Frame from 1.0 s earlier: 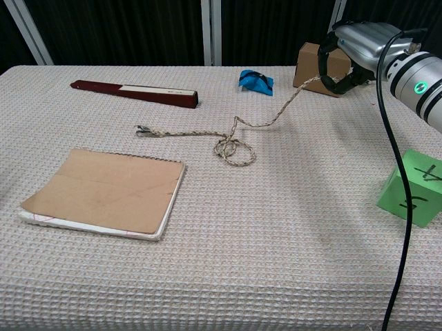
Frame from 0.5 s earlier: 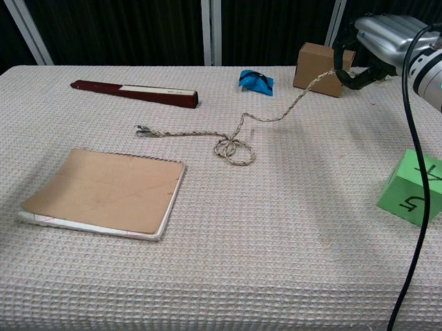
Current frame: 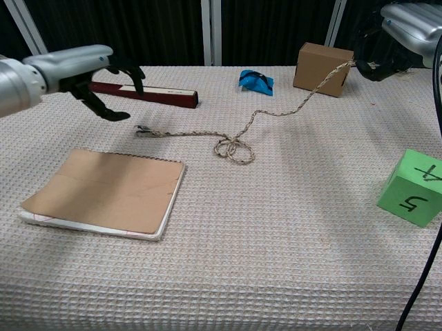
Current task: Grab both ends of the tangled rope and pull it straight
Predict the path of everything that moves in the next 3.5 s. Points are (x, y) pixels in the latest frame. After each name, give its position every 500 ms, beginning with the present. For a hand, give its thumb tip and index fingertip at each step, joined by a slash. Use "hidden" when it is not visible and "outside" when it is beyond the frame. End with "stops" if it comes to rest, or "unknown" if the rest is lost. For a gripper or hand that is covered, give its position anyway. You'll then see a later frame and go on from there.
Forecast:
beige braided rope: (248, 123) (249, 125) (250, 126) (250, 125) (246, 117) (250, 117) (250, 125) (235, 139)
left robot hand: (128, 116)/(141, 94) (168, 133)/(174, 122) (170, 137)/(172, 128) (159, 133)/(159, 128) (102, 121)/(104, 116) (61, 125)/(62, 120) (53, 133)/(54, 128) (50, 133)/(57, 122)
right robot hand: (358, 64)/(358, 60) (357, 70)/(356, 66) (360, 73)/(359, 68) (373, 76)/(372, 72) (425, 75)/(425, 71) outside outside (436, 130)/(432, 91)

